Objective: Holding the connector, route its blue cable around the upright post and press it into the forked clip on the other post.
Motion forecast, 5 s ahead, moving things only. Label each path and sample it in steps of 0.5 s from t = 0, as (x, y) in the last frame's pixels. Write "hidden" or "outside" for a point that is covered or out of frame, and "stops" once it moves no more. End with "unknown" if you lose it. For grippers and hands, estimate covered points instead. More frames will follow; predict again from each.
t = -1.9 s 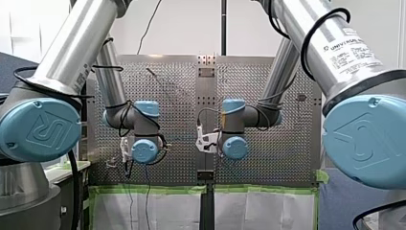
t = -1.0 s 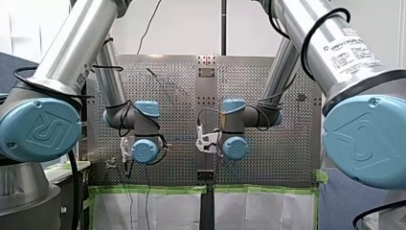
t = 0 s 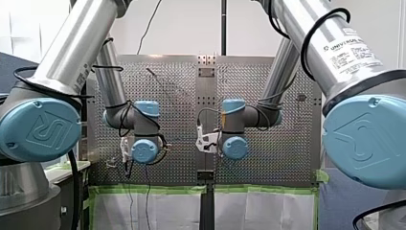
blue cable with connector: (159, 159) (159, 159) (159, 159) (159, 159) (159, 159) (159, 159) (159, 159) (157, 162) (156, 167) (155, 166) (154, 160)
robot's left gripper: (159, 140) (159, 140) (159, 140) (159, 140) (159, 140) (159, 140) (159, 140) (159, 143) (157, 157) (155, 153) (152, 144)
robot's right gripper: (218, 136) (218, 136) (218, 136) (218, 136) (218, 136) (218, 136) (218, 135) (217, 137) (218, 152) (215, 147) (214, 133)

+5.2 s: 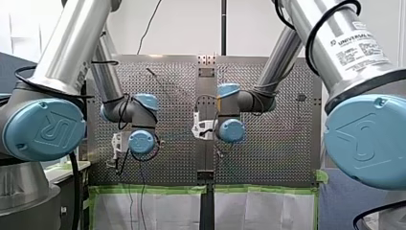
blue cable with connector: (153, 157) (149, 147) (145, 136) (143, 129) (140, 124) (138, 122) (134, 123) (131, 125) (129, 125) (129, 126) (131, 129)
robot's left gripper: (150, 140) (149, 126) (146, 107) (145, 84) (140, 59) (137, 51) (135, 57) (131, 62) (124, 51) (129, 59) (133, 68)
robot's right gripper: (212, 128) (209, 102) (207, 71) (205, 61) (204, 59) (201, 61) (200, 57) (195, 64) (195, 62) (196, 64) (198, 71)

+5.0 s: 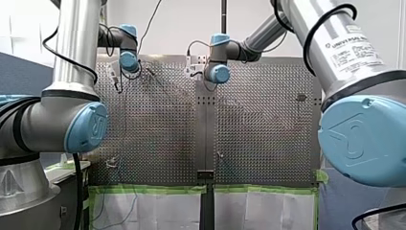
blue cable with connector: (131, 129) (133, 131) (135, 133) (137, 135) (138, 136) (140, 135) (142, 134) (146, 132) (150, 132) (153, 131) (155, 130)
robot's left gripper: (133, 68) (136, 75) (137, 79) (141, 86) stops
robot's right gripper: (198, 71) (201, 78) (202, 89) (201, 107) (200, 123) (199, 136) (201, 155) (210, 177) (219, 191) (224, 194) (228, 184)

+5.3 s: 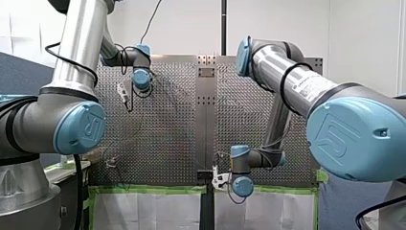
robot's left gripper: (143, 88) (144, 88) (143, 88) (141, 88) (142, 88) (141, 89) (141, 89) (139, 92) (131, 89) (128, 78) (132, 53)
robot's right gripper: (233, 175) (238, 175) (245, 179) (248, 173) (249, 169) (244, 165) (240, 165) stops

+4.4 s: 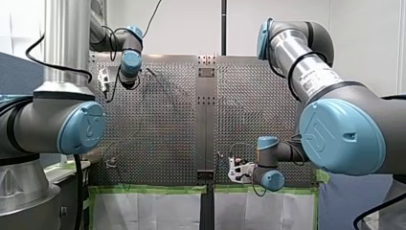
robot's left gripper: (127, 83) (132, 59) (138, 29) (144, 31) (149, 49) (149, 51) (146, 52) (139, 56) (140, 57) (143, 57) (151, 56)

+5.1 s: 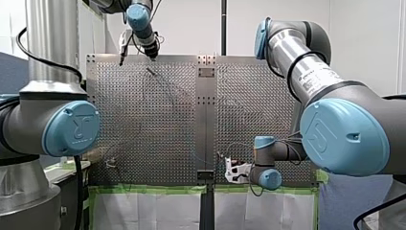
robot's left gripper: (154, 55) (166, 67) (175, 88) (173, 82) (169, 79) (167, 80) (165, 81) (163, 82) (166, 94) (169, 109) (176, 126)

